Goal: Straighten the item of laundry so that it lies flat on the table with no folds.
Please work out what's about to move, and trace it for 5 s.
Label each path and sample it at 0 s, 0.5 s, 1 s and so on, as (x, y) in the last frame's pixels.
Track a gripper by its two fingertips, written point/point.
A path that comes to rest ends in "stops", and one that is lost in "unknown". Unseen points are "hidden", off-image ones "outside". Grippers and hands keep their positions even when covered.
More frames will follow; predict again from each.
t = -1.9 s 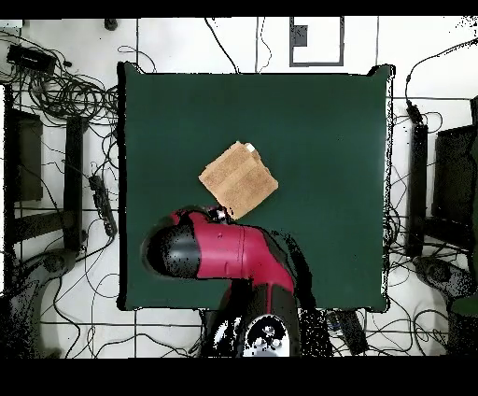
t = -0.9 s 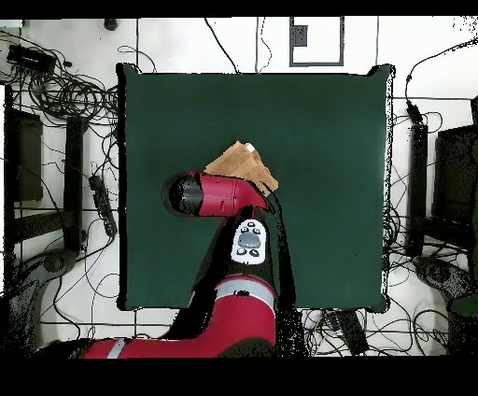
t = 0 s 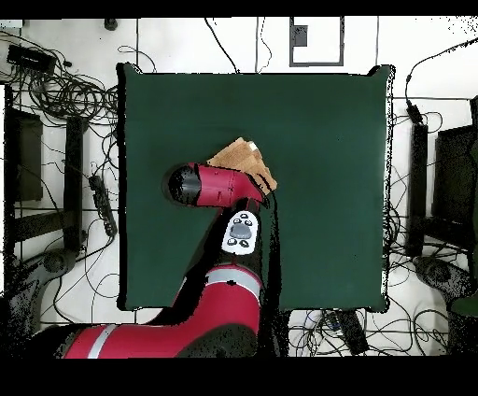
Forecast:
tan towel: (239, 176) (238, 176) (235, 176) (221, 170) (216, 167) (216, 166) (208, 185) (200, 190) (205, 203) (213, 192) (216, 191)
gripper: (211, 175)/(217, 175) (214, 173)/(214, 173) (212, 175)/(212, 175) (198, 177)/(198, 177) (191, 169)/(191, 169) (192, 174)/(193, 174) (198, 196)/(198, 196) (203, 213)/(203, 213) (191, 228)/(191, 228) (209, 193)/(209, 193) (210, 188)/(210, 188)

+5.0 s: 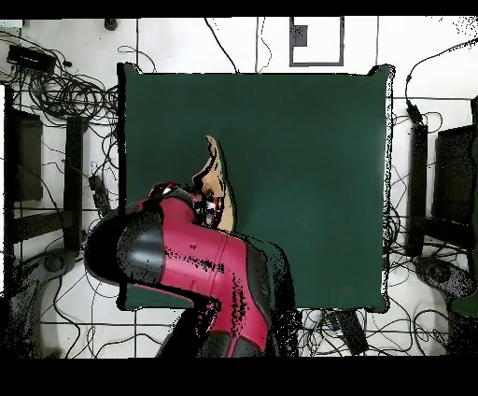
tan towel: (216, 191) (223, 182) (242, 184) (252, 184) (252, 183) (255, 175) (260, 162) (264, 155) stops
gripper: (205, 189)/(205, 189) (237, 181)/(237, 181) (288, 181)/(288, 181) (285, 176)/(285, 176) (281, 162)/(281, 162) (287, 139)/(287, 139) (300, 120)/(300, 120) (291, 103)/(307, 104) (291, 101)/(308, 102) (288, 112)/(305, 112) (267, 129)/(284, 128)

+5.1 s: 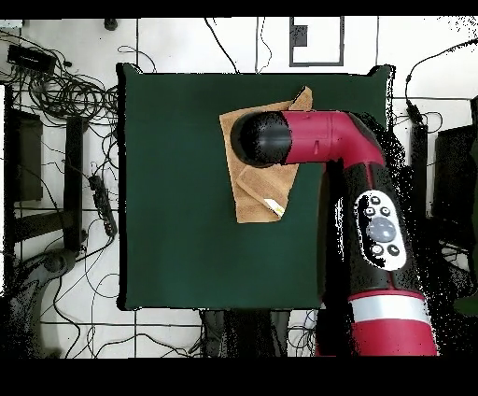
gripper: (262, 130)/(279, 129) (241, 134)/(257, 132) (235, 144)/(250, 142) (241, 161)/(255, 160) (240, 173)/(254, 171) (236, 173)/(250, 172) (236, 171)/(250, 171) (246, 170)/(246, 170) stops

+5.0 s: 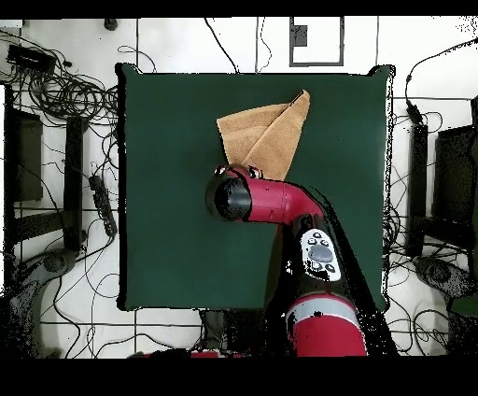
gripper: (243, 169)/(243, 169) (236, 170)/(250, 172) (236, 175)/(251, 177) (235, 177)/(250, 179) (234, 183)/(248, 185) (238, 186)/(242, 186) (240, 186)/(240, 186) (239, 185)/(239, 185) (238, 181)/(242, 181) (237, 179)/(251, 181) (234, 178)/(249, 180)

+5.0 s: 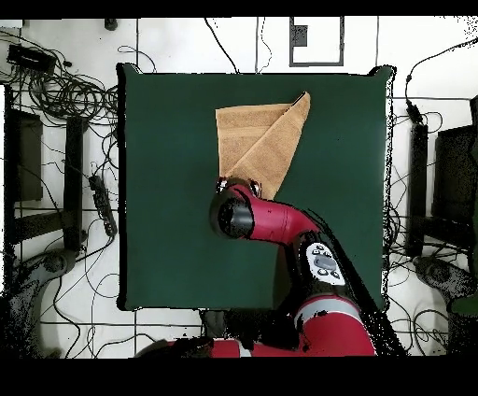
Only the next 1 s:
gripper: (234, 178)/(249, 180) (230, 183)/(243, 185) (226, 184)/(240, 186)

